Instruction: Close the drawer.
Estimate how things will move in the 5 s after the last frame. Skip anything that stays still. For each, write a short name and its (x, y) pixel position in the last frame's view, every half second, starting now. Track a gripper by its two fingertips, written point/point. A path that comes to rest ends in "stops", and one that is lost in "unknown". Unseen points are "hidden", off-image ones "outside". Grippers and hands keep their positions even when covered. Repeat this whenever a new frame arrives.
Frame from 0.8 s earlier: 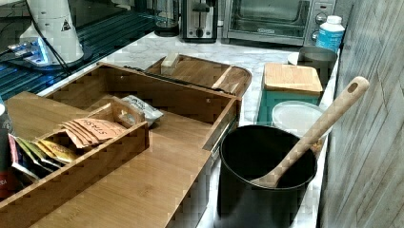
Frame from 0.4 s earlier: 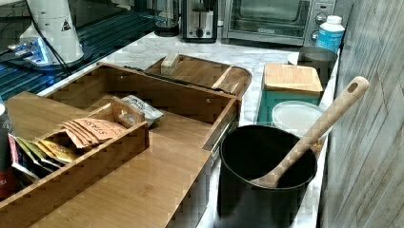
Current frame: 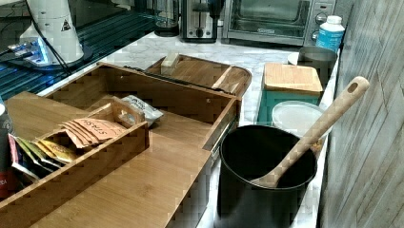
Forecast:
wooden drawer with black handle: (149, 116) (149, 116) (149, 116) (148, 117) (147, 118) (146, 119) (137, 128) (118, 146) (109, 157) (99, 167) (97, 169)
black robot gripper: (214, 20)/(217, 20) (210, 38)/(214, 38) (206, 56)/(211, 57) (200, 68)/(205, 69) (192, 76)/(197, 77) (184, 83)/(189, 84) (174, 94)/(179, 95) (162, 109)/(167, 110) (152, 116)/(157, 118) (142, 124)/(147, 126) (140, 125)/(145, 127)

